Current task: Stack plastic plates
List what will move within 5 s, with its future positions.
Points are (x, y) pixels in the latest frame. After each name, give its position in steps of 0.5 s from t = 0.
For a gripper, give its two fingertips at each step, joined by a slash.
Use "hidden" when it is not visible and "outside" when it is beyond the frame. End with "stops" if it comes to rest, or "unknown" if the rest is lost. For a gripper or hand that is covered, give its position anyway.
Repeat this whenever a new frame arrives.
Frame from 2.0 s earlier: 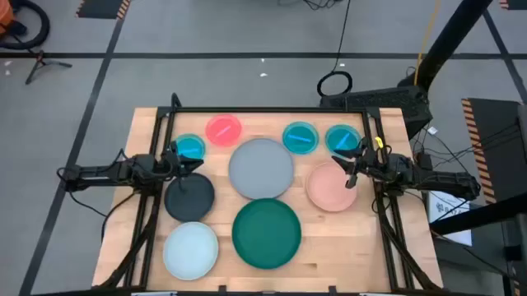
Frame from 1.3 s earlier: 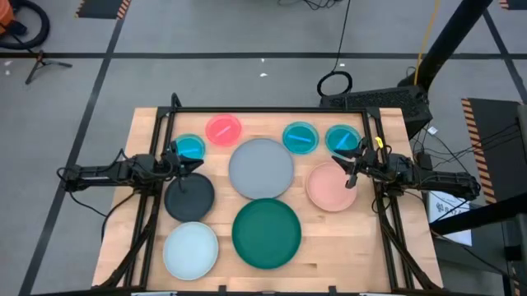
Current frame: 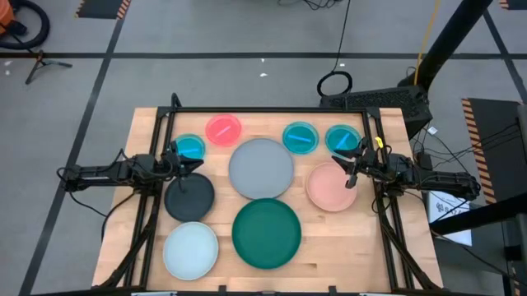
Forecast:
robot's left gripper: (203, 161)/(204, 162) (203, 161)/(204, 162) (203, 161)/(204, 162) (202, 156)/(202, 158) (190, 143)/(190, 145) (190, 143)/(190, 144) (188, 140)/(188, 141) (185, 136)/(185, 137) stops
robot's right gripper: (331, 158)/(333, 153) (331, 158)/(333, 153) (331, 158)/(333, 153) (330, 164)/(330, 160) (324, 169)/(324, 165) (301, 174)/(301, 169) (271, 184)/(271, 179) (258, 187)/(258, 182) (255, 188)/(255, 183) (254, 194)/(255, 188) (248, 207)/(249, 201)

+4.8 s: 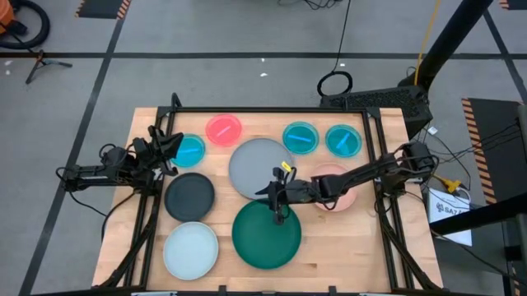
large green plate: (266, 234) (266, 234) (266, 234) (266, 234) (266, 234) (266, 234) (266, 234) (264, 232) (261, 231) (258, 207) (266, 195)
robot's right gripper: (254, 200)/(254, 195) (257, 208)/(258, 203) (281, 217)/(284, 213) (282, 212)/(285, 209) (284, 206)/(289, 201) (282, 209)/(289, 201) (282, 207)/(285, 204) (283, 206)/(283, 206) (278, 200)/(278, 200) (273, 174)/(273, 174) (276, 152)/(276, 152)

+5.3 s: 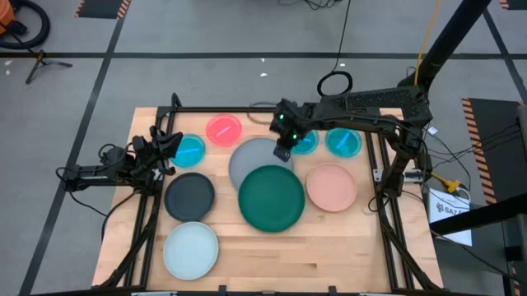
large green plate: (271, 198) (273, 206) (271, 191) (269, 180) (266, 175) (262, 173) (261, 170) stops
robot's right gripper: (273, 152)/(274, 152) (267, 179)/(267, 179) (265, 161)/(265, 161) (255, 148)/(255, 148) (256, 170)/(256, 170) (249, 164)/(249, 164) (245, 160)/(245, 160) (232, 173)/(233, 172) (229, 191)/(229, 188) (268, 217)/(269, 214) (305, 198)/(307, 195)

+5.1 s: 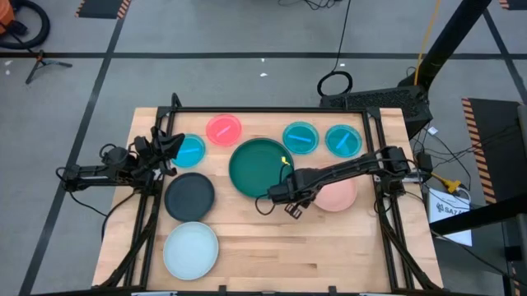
light pink plate: (331, 187) (331, 187) (332, 187) (331, 187) (328, 178) (325, 167) (313, 157) (265, 152) (255, 156) (257, 159) (259, 162)
robot's right gripper: (307, 197)/(310, 194) (316, 199)/(321, 192) (319, 198)/(324, 192) (311, 202)/(316, 196) (314, 199)/(314, 198) (327, 194)/(328, 193) (307, 175)/(307, 174) (260, 173)/(260, 173) (257, 179)/(257, 179) (260, 178)/(260, 177) (262, 181)/(262, 175)

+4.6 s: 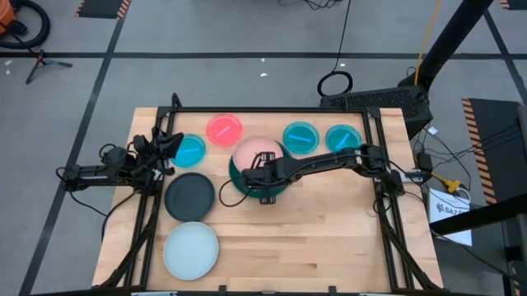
black plate: (189, 197) (189, 197) (189, 197) (189, 197) (189, 197) (189, 197) (189, 197) (190, 197) (193, 197) (195, 197) (206, 198)
robot's left gripper: (183, 134)/(183, 135) (183, 134)/(183, 135) (186, 136)/(186, 137) (196, 144)/(196, 145) (213, 165)/(213, 166) (211, 180)/(212, 181) (182, 177)/(184, 178) (192, 182)/(193, 182) (203, 192)/(204, 193) (216, 202)/(217, 203) (224, 208)/(225, 209)
robot's right gripper: (261, 178)/(261, 176) (263, 183)/(263, 175) (268, 188)/(268, 178) (279, 182)/(280, 172) (292, 175)/(293, 164) stops

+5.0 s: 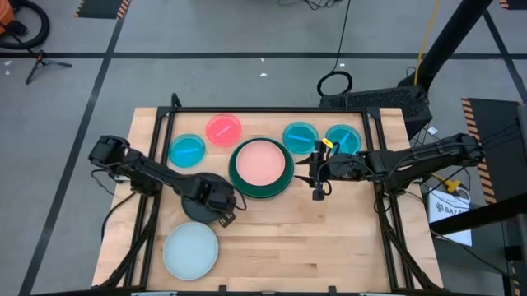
black plate: (206, 198) (206, 198) (206, 198) (206, 198) (206, 198) (206, 198) (206, 198) (207, 198) (210, 196) (217, 190) (229, 181)
robot's left gripper: (224, 208)/(225, 209) (209, 188)/(209, 190) (197, 187)/(198, 188) (188, 181)/(189, 181) (186, 176)/(194, 180) (189, 175)/(196, 179) (191, 177)/(197, 182) (193, 178)/(199, 182) (196, 180)/(197, 181) (196, 176)/(197, 176) (211, 166)/(211, 166)

